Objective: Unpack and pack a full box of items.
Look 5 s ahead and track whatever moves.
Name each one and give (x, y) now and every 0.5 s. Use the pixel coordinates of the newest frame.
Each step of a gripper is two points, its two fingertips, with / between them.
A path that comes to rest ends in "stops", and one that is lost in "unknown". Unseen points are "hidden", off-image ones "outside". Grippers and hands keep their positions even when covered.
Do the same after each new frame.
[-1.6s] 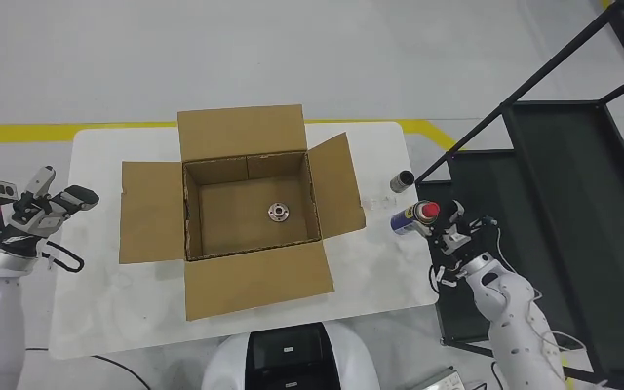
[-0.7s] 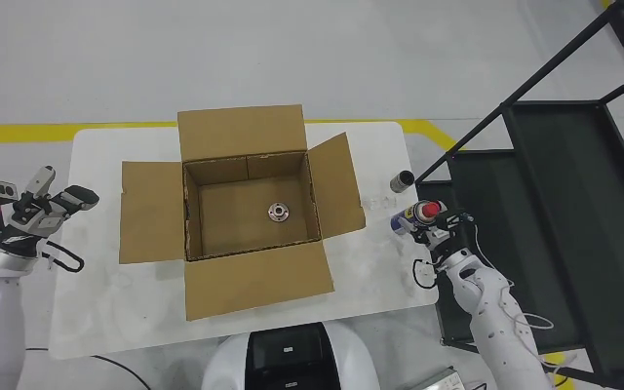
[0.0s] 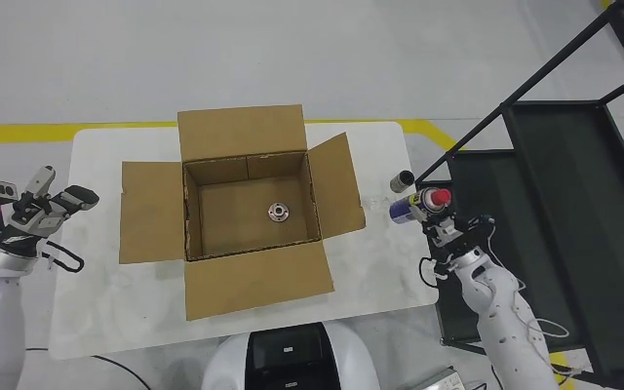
blue spray can with red cap: (419, 206) (363, 208) (307, 211) (273, 206) (266, 206) (258, 210) (245, 214) (249, 216) (245, 219) stops
robot's right gripper: (410, 204)/(430, 194) (410, 210)/(426, 177) (295, 216)/(306, 189) (258, 208)/(275, 188) (254, 204)/(271, 186) (239, 213)/(257, 199) (229, 206)/(248, 200) (231, 209)/(253, 204) (230, 213)/(259, 208) (207, 202)/(248, 191) (263, 194)/(293, 164)

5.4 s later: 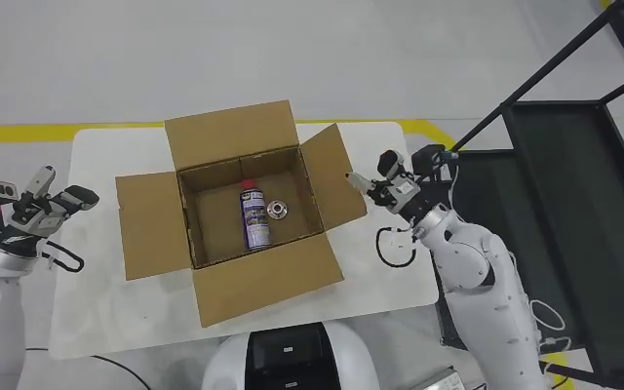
short metal cylinder: hidden (402, 181) (402, 181) (402, 181) (402, 181) (402, 180) (402, 176) (379, 169) (319, 188) (284, 201) (282, 202)
robot's right gripper: (345, 178)/(382, 156) (389, 171)/(425, 174) (387, 177)/(428, 181) (391, 175)/(434, 181) (381, 173)/(423, 181) (384, 175)/(413, 181) (389, 169)/(409, 171) (377, 154)/(401, 147) (302, 184)/(324, 165) (273, 197)/(291, 179) (273, 197)/(291, 179)

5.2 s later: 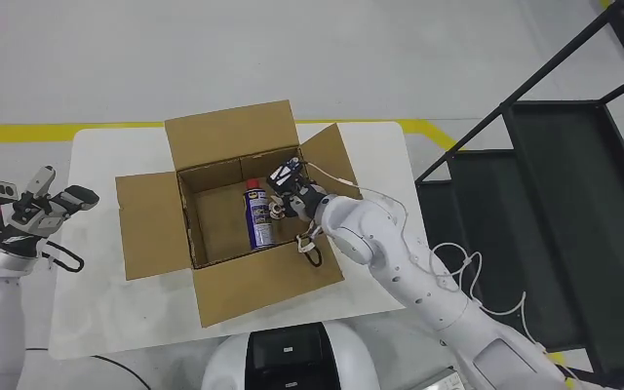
short metal cylinder: (282, 202) (273, 203) (273, 206) (245, 205) (239, 212) (233, 220) (236, 233) (240, 240) (241, 240) stops
robot's left gripper: (92, 186)/(46, 169) (92, 186)/(46, 169) (92, 186)/(46, 169) (92, 186)/(46, 169) (92, 186)/(46, 169) (92, 186)/(46, 169) (92, 186)/(46, 169) (94, 193)/(53, 174) (118, 223)/(106, 209) (128, 221)/(118, 207) (168, 226)/(144, 219)
robot's right gripper: (272, 198)/(290, 181) (263, 192)/(280, 177) (261, 192)/(278, 178) (233, 205)/(249, 184) (214, 219)/(226, 198) (211, 227)/(232, 194) (199, 225)/(228, 176) (230, 253)/(253, 193) (250, 256)/(264, 197) (265, 239)/(273, 188) (348, 183)/(355, 162)

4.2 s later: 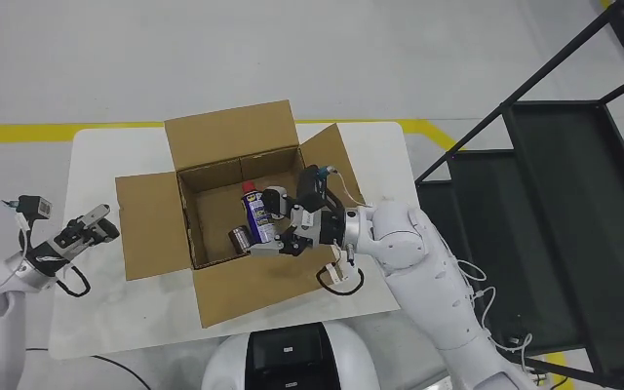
cardboard box: (249, 211) (253, 211) (258, 211) (259, 211) (256, 212) (256, 212) (256, 212) (252, 212) (246, 191) stops
robot's left gripper: (117, 222)/(105, 207) (150, 226)/(134, 214) (179, 223)/(155, 219) (207, 222)/(196, 214) (208, 223)/(207, 218) (207, 225)/(207, 222) (195, 220)/(181, 218) (182, 222)/(162, 223) (171, 221)/(149, 224) (165, 214)/(142, 216) (135, 166)/(126, 156)
robot's right gripper: (250, 256)/(264, 197) (300, 209)/(306, 171) (369, 176)/(377, 164) (346, 201)/(342, 185) (287, 219)/(294, 203) (277, 227)/(295, 212) (322, 235)/(335, 218) (318, 274)/(329, 258) (292, 289)/(296, 259) (292, 245)/(298, 220) (277, 238)/(290, 216)

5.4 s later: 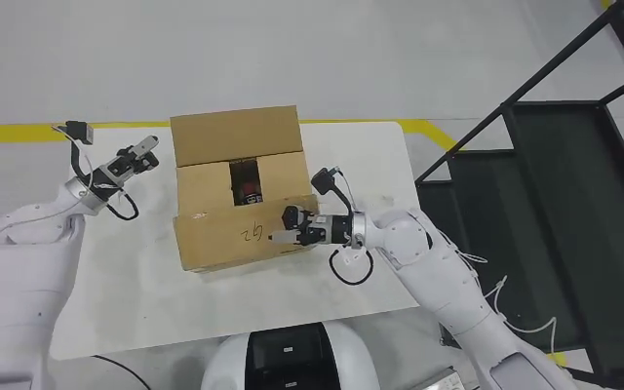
cardboard box: (244, 189) (244, 191) (244, 193) (245, 195) (247, 208) stops
robot's left gripper: (155, 150)/(154, 140) (153, 148)/(155, 135) (169, 135)/(175, 120) (182, 130)/(173, 124) (187, 164)/(172, 165) (188, 193)/(176, 189) (188, 203)/(185, 198) (193, 207)/(192, 201) stops
robot's right gripper: (271, 239)/(284, 218) (269, 236)/(284, 215) (270, 239)/(284, 218) (271, 241)/(284, 221) (266, 231)/(287, 213) (267, 230)/(289, 213) (266, 227)/(291, 211) (281, 226)/(307, 209) (315, 234)/(333, 228) (317, 215)/(326, 220) (317, 197)/(320, 204)

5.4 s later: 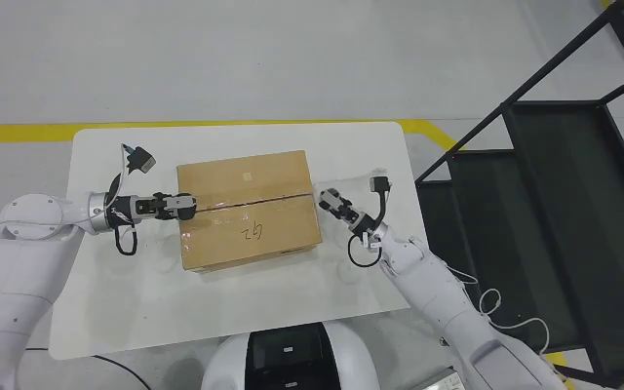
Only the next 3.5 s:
clear tape strip: (349, 183) (344, 183) (330, 184) (307, 188) (289, 192) (271, 196) (264, 199) (263, 199)
robot's left gripper: (193, 207)/(192, 201) (193, 207)/(192, 201) (193, 207)/(192, 201) (193, 207)/(192, 201) (193, 207)/(192, 201) (193, 207)/(192, 201) (193, 207)/(192, 201) (183, 195)/(174, 188)
robot's right gripper: (323, 194)/(322, 195) (325, 196)/(327, 186) (310, 197)/(318, 180) (285, 204)/(298, 185) (263, 211)/(281, 190) (242, 216)/(263, 194) (216, 227)/(239, 201) (202, 224)/(227, 198)

